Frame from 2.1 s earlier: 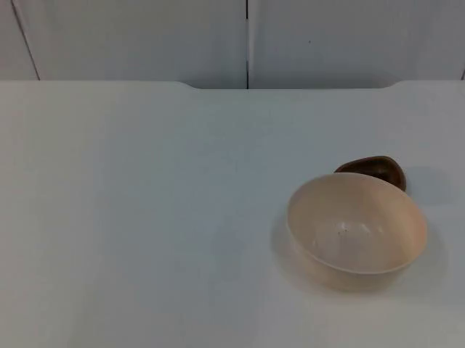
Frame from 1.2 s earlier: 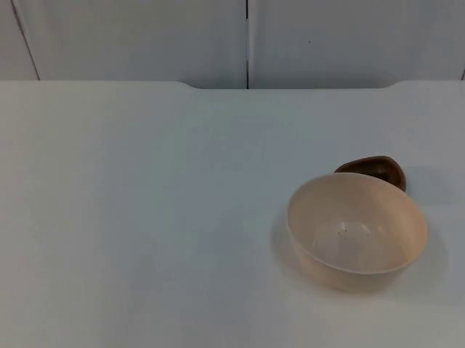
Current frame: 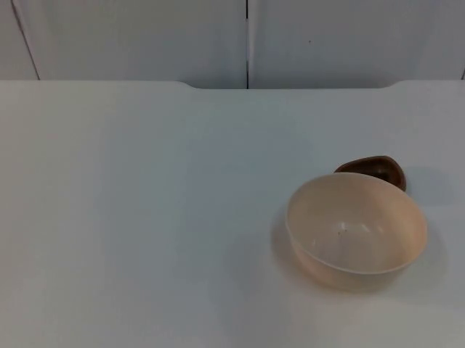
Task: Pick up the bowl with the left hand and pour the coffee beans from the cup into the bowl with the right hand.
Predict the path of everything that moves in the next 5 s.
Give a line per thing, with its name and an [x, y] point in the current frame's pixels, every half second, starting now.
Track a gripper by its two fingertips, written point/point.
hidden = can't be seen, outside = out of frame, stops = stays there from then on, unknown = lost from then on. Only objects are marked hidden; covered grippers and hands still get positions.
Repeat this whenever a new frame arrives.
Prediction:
beige bowl: [356, 231] [356, 231] [356, 231] [356, 231] [356, 231] [356, 231] [356, 231] [356, 231] [356, 231] [354, 231] [339, 227]
robot's left gripper: outside outside [17, 71]/[99, 55] [119, 142]/[197, 141] [177, 182]/[250, 181] [214, 211]/[283, 208] [238, 217]/[305, 212] [243, 219]/[309, 212] [242, 228]/[307, 221] [257, 229]/[308, 225] [281, 226]/[288, 226]

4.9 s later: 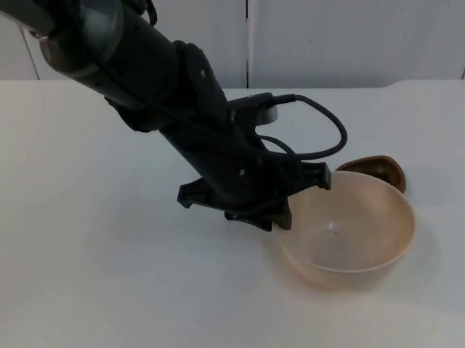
beige bowl: [345, 229] [316, 220] [288, 211] [246, 216] [204, 226] [198, 216] [199, 215] [200, 215] stops
robot's left gripper: [276, 227]/[292, 225] [287, 225]/[288, 225] [269, 188]/[270, 188] [179, 221]/[180, 221] [141, 215]/[143, 215] [136, 208]/[137, 208] [136, 209]/[137, 209] [138, 208]/[139, 208] stops

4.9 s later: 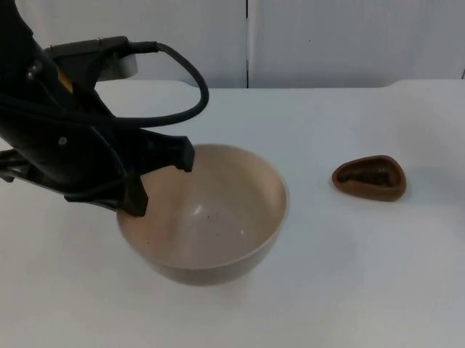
brown wooden cup: [370, 178] [370, 178] [370, 178] [370, 178] [370, 178] [371, 177] [373, 172] [378, 150] [394, 122] [411, 95] [412, 73]
coffee beans: [367, 178] [367, 178] [367, 178] [367, 178] [367, 178] [368, 177] [369, 172] [373, 151] [388, 124] [403, 97] [402, 75]
robot's right gripper: outside [430, 100]/outside [406, 152]/outside [388, 177]/[444, 178] [380, 184]/[433, 186] [386, 181]/[414, 182] [392, 180]/[402, 180] [401, 145]/[410, 146] [434, 74]/[443, 74] [456, 68]/outside [438, 72]/[447, 72]

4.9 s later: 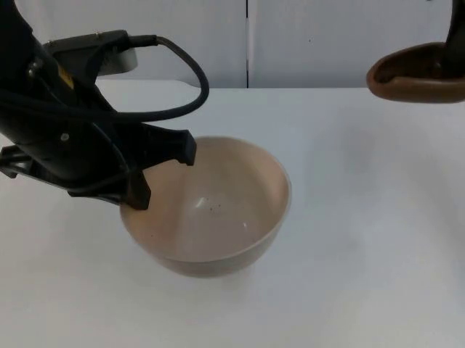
brown wooden cup: [424, 73] [362, 70] [299, 67] [273, 55] [256, 39] [242, 23] [234, 8] [236, 5] [253, 16] [259, 31] [265, 37]
coffee beans: [416, 75] [349, 78] [282, 81] [254, 78] [237, 82] [223, 120] [211, 193] [204, 236] stops
robot's right gripper: [447, 70]/[456, 70] [369, 46]/[379, 44] [314, 35]/[324, 30] [283, 36]/[291, 26] outside outside outside outside outside outside [276, 19]/[284, 14]

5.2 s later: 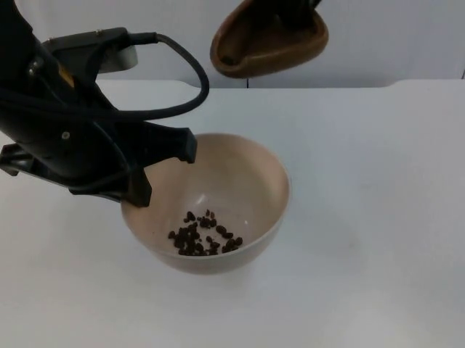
beige bowl: [206, 203] [195, 204] [174, 208] [138, 216] [130, 217] stops
brown wooden cup: [270, 36] [307, 59] [341, 108] [337, 142] [330, 179] [325, 212] stops
coffee beans: [203, 236] [190, 238] [170, 241] [138, 245] [132, 245] stops
robot's left gripper: [145, 199]/[146, 199] [133, 195]/[135, 195] [132, 201]/[132, 201] [78, 216]/[78, 216] [79, 213]/[80, 213] [79, 215]/[80, 215] [70, 220]/[83, 220] [37, 219]/[105, 220] outside/[78, 92] outside outside
robot's right gripper: [289, 15]/[297, 11] [321, 33]/[329, 30] [364, 101]/[372, 99] [357, 133]/[364, 131] [346, 190]/[353, 188] [344, 203]/[351, 201] [337, 205]/[357, 200] [328, 186]/[367, 178] [348, 54]/[393, 50] outside outside

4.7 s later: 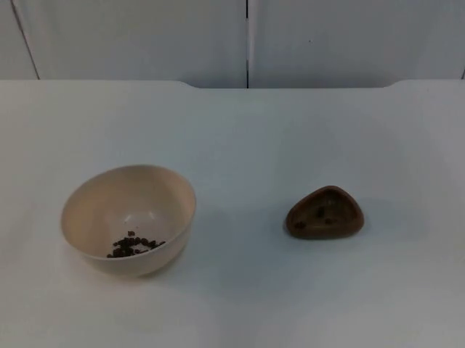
robot's right gripper: outside [438, 7]/outside outside outside outside outside outside outside outside stops

